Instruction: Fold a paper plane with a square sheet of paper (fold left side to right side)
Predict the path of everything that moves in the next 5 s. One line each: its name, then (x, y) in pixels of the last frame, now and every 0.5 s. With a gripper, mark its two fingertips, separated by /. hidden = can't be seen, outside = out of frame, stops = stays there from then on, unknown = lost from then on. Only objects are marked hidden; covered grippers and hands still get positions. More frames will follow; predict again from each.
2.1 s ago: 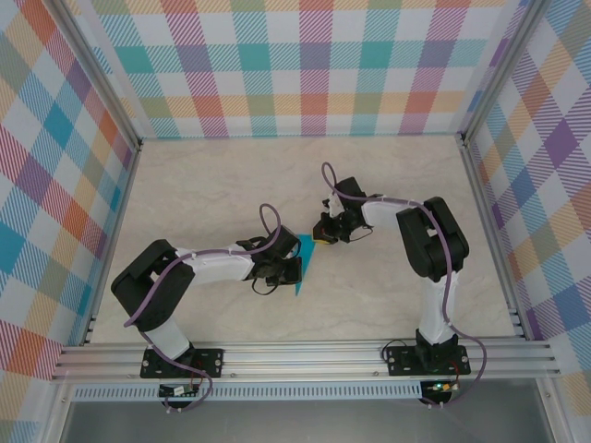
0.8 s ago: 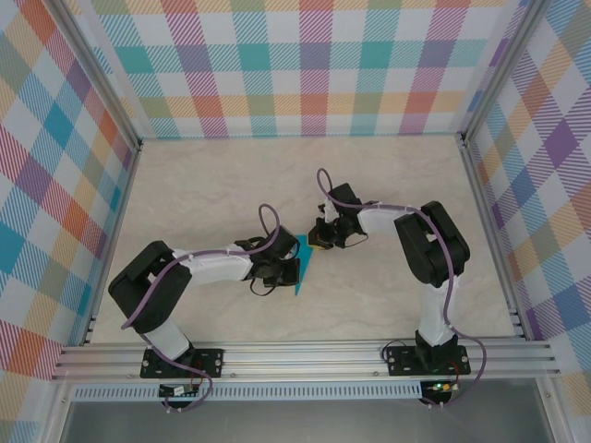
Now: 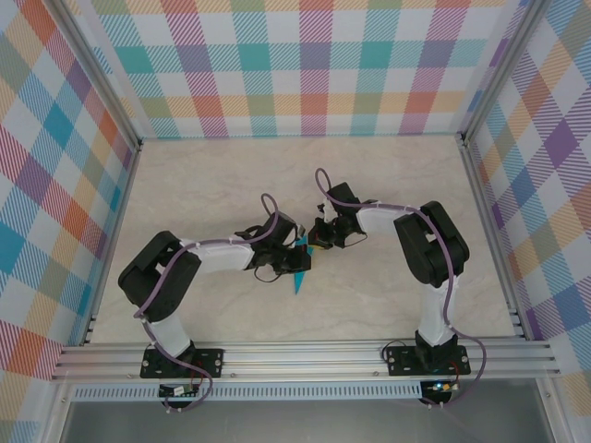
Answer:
blue folded paper plane: (304, 257) (303, 257) (300, 258) (299, 258) (299, 258) (303, 257) (302, 257) (303, 256) (295, 263) (329, 269) (329, 269)
robot's left gripper: (310, 267)/(310, 267) (306, 274)/(306, 274) (301, 279)/(301, 279) (294, 290)/(294, 290) (282, 306)/(282, 306) (257, 259)/(261, 258) (232, 256)/(239, 253) (230, 257)/(237, 254) (227, 258)/(235, 255) (227, 258)/(236, 255) (218, 261)/(247, 252)
robot's right gripper: (310, 244)/(310, 244) (310, 244)/(310, 244) (310, 246)/(310, 246) (310, 248)/(310, 248) (309, 248)/(309, 248) (316, 215)/(334, 217) (297, 256)/(320, 256) (311, 255)/(311, 255) (308, 254)/(308, 254) (336, 256)/(347, 258) (324, 275)/(339, 275)

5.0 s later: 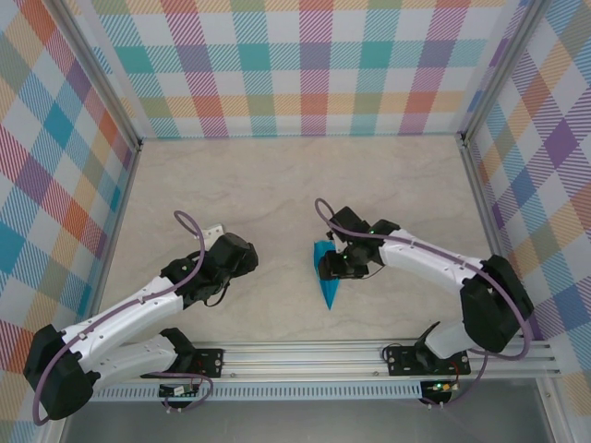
blue folded paper plane: (329, 269) (329, 269) (327, 267) (322, 249) (322, 207) (322, 211) stops
robot's left gripper: (218, 261)/(247, 252) (217, 261)/(249, 251) (218, 261)/(250, 250) (223, 260)/(257, 253) (232, 258)/(266, 255) (232, 259)/(266, 256) (232, 259)/(265, 256) (225, 258)/(259, 254) (172, 232)/(206, 220) (181, 238)/(214, 235) (185, 221)/(217, 218)
robot's right gripper: (324, 275)/(339, 274) (322, 282)/(338, 281) (322, 282)/(333, 280) (322, 257)/(322, 257) (322, 219)/(322, 219) (322, 224)/(325, 223) (320, 225)/(327, 224) (325, 213)/(342, 212) (389, 222)/(423, 226) (400, 223)/(431, 230) (391, 217)/(421, 218)

